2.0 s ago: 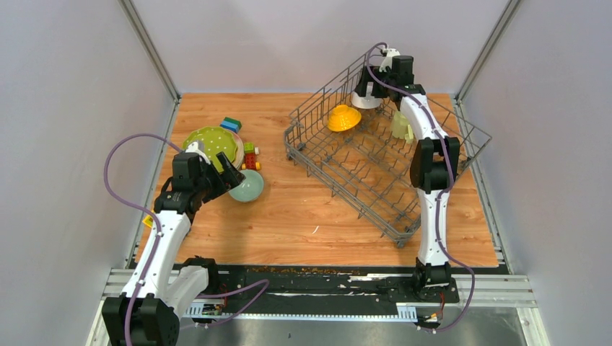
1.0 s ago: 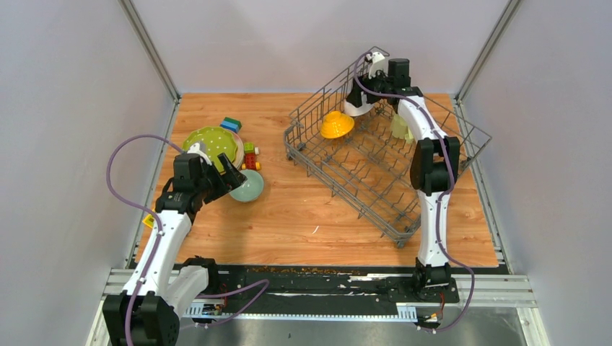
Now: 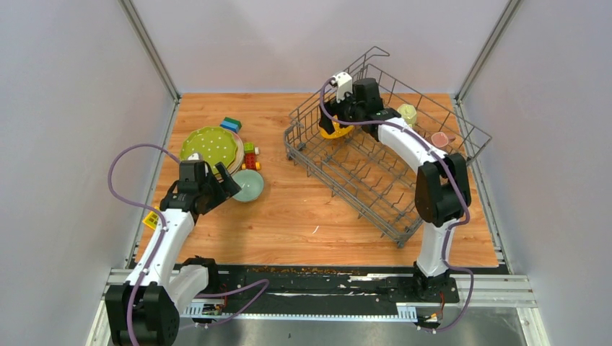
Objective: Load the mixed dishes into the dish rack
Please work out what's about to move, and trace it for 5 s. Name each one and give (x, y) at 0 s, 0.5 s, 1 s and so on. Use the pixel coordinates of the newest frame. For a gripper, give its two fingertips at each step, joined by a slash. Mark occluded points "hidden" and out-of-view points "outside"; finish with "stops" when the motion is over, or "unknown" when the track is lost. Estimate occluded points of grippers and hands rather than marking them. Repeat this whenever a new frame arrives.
pale green bowl: (247, 185) (247, 185) (247, 185) (247, 187) (247, 189) (246, 189) (253, 175) (262, 162) (270, 159) stops
robot's left gripper: (218, 202)/(239, 188) (219, 203)/(239, 189) (221, 202)/(240, 189) (226, 202)/(238, 193) (235, 197)/(235, 196) (233, 197)/(233, 197) (242, 181)/(242, 181) (256, 162)/(256, 162) (266, 158)/(266, 158) (271, 159)/(271, 159) (272, 159)/(272, 159)
robot's right gripper: (322, 123)/(341, 110) (329, 126)/(349, 113) (329, 122)/(350, 109) (325, 117)/(346, 107) (316, 148)/(330, 147) (308, 157)/(319, 156) (307, 158)/(318, 153) (297, 161)/(307, 158) (283, 165)/(293, 162) stops

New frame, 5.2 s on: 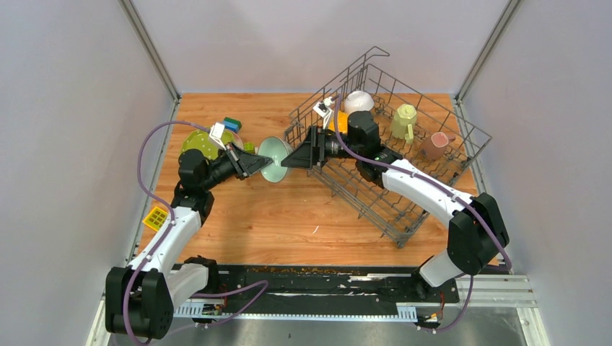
pale green bowl: (274, 160) (274, 160) (275, 161) (278, 160) (287, 149) (323, 127) (342, 119) (334, 123) (322, 131) (318, 135) (316, 138)
robot's left gripper: (271, 159)/(271, 159) (271, 160)/(272, 160) (270, 160)/(273, 159) (266, 163)/(273, 160) (260, 166)/(271, 160) (259, 165)/(270, 160) (258, 167)/(270, 162) stops
robot's right gripper: (281, 163)/(288, 160) (281, 163)/(288, 160) (281, 164)/(289, 160) (282, 162)/(291, 159) (289, 154)/(301, 149) (320, 133)/(335, 130) (336, 126)/(354, 120) (331, 137)/(345, 124) (326, 148)/(335, 128) (327, 147)/(331, 125) (327, 150)/(328, 128)

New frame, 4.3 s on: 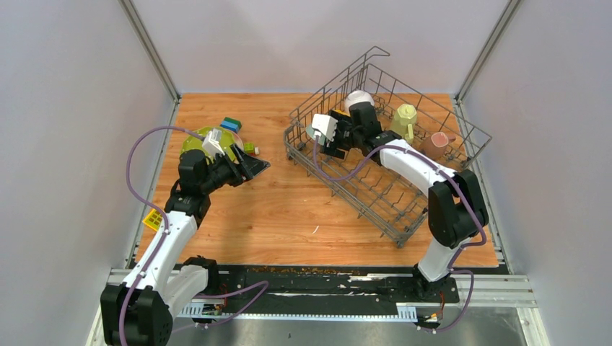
pale green bowl: (318, 135) (316, 137) (314, 139) (313, 140) (312, 146) (313, 154) (314, 158) (314, 159) (312, 157) (310, 150) (310, 144)
robot's right gripper: (327, 147)/(332, 125) (327, 150)/(329, 128) (326, 150)/(326, 128) (324, 150)/(323, 128) (324, 156)/(322, 129) (326, 160)/(324, 136) (317, 153)/(319, 127) (315, 162)/(315, 137) (309, 153)/(311, 139) (304, 145)/(308, 133) (303, 137)/(311, 127)

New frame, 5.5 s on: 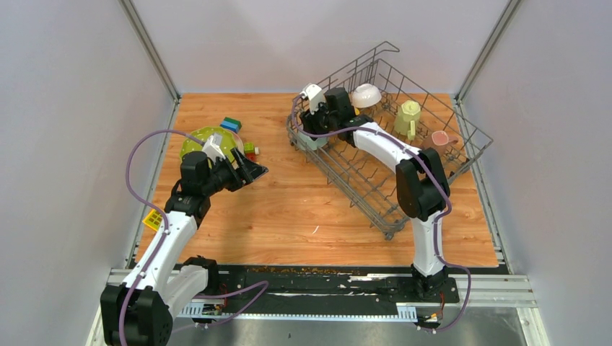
pale green bowl: (312, 138) (317, 132) (322, 126) (323, 126) (324, 129) (323, 131) (318, 138) (315, 144) stops
white bowl: (365, 96) (372, 93) (379, 90) (381, 90) (381, 90) (379, 91) (372, 97) (365, 101) stops
yellow-orange bowl: (344, 115) (350, 110) (356, 105) (358, 104) (358, 104) (357, 105) (350, 113) (344, 119) stops
grey wire dish rack: (387, 142) (388, 142) (388, 141) (388, 141) (388, 141) (388, 142) (383, 150) (380, 156) stops
robot's left gripper: (253, 176)/(267, 169) (254, 176)/(267, 169) (254, 176)/(267, 169) (254, 176)/(267, 169) (251, 173)/(265, 166) (227, 171)/(247, 162) (212, 179)/(236, 168) (196, 184)/(217, 167) (186, 178)/(200, 157) (184, 178)/(191, 163) (180, 168)/(185, 159)
robot's right gripper: (307, 129)/(317, 120) (322, 117)/(333, 111) (317, 122)/(333, 112) (322, 106)/(340, 95) (306, 132)/(318, 121) (297, 162)/(305, 147) (294, 192)/(300, 173) (299, 181)/(310, 158) (309, 172)/(326, 156) (283, 157)/(295, 147) (266, 158)/(275, 150)

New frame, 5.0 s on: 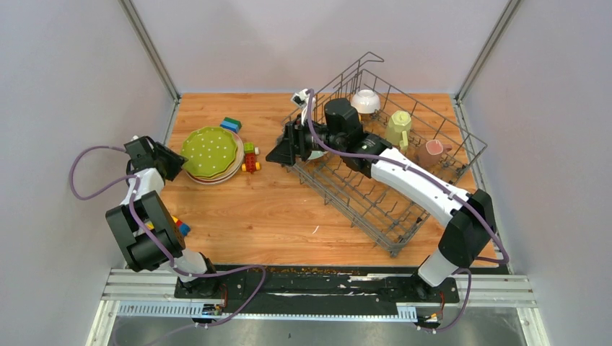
green polka-dot plate: (209, 150) (209, 150) (208, 150) (209, 151) (211, 153) (212, 155) (214, 157) (215, 159) (214, 159) (216, 163) (217, 168)
robot's left gripper: (180, 167)/(185, 159) (181, 171)/(186, 165) (185, 166)/(185, 166) (185, 165)/(185, 165) (190, 170)/(190, 170) (195, 170)/(195, 170) (195, 174)/(195, 174) (199, 178)/(199, 178) (198, 179)/(198, 179) (195, 182)/(201, 170) (193, 186)/(201, 171)
robot's right gripper: (266, 158)/(275, 150) (263, 159)/(271, 153) (262, 162)/(270, 156) (259, 166)/(268, 162) (236, 177)/(247, 171) (223, 174)/(241, 167) (232, 165)/(254, 162) (234, 166)/(250, 166) (239, 161)/(243, 162) stops

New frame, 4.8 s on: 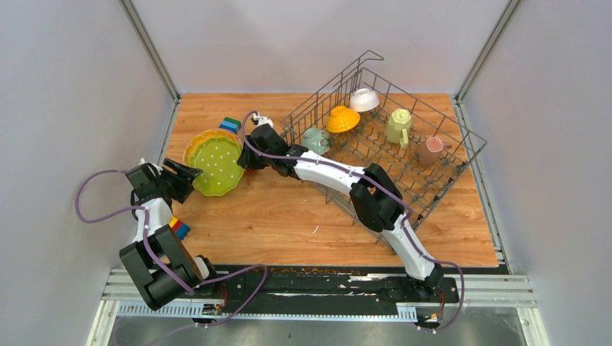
green polka-dot plate: (217, 166) (218, 171) (219, 172) (219, 160) (219, 150) (229, 142) (249, 133) (261, 131) (274, 133) (304, 142) (343, 146)
robot's left gripper: (194, 185)/(201, 170) (197, 190)/(204, 175) (199, 184)/(204, 173) (195, 168)/(199, 161) (198, 150)/(200, 147) (206, 138)/(208, 136) (228, 121)/(229, 120) (241, 119)/(241, 117) (255, 118)/(255, 117) (261, 120)/(263, 117) (261, 126)/(266, 121)
robot's right gripper: (239, 162)/(244, 162) (240, 167)/(243, 167) (240, 163)/(243, 163) (244, 157)/(247, 157) (245, 154)/(248, 154) (253, 148)/(256, 148) (262, 142)/(268, 141) (281, 135)/(286, 134) (287, 136)/(290, 136) (312, 141)/(316, 141) (355, 132)/(360, 133)

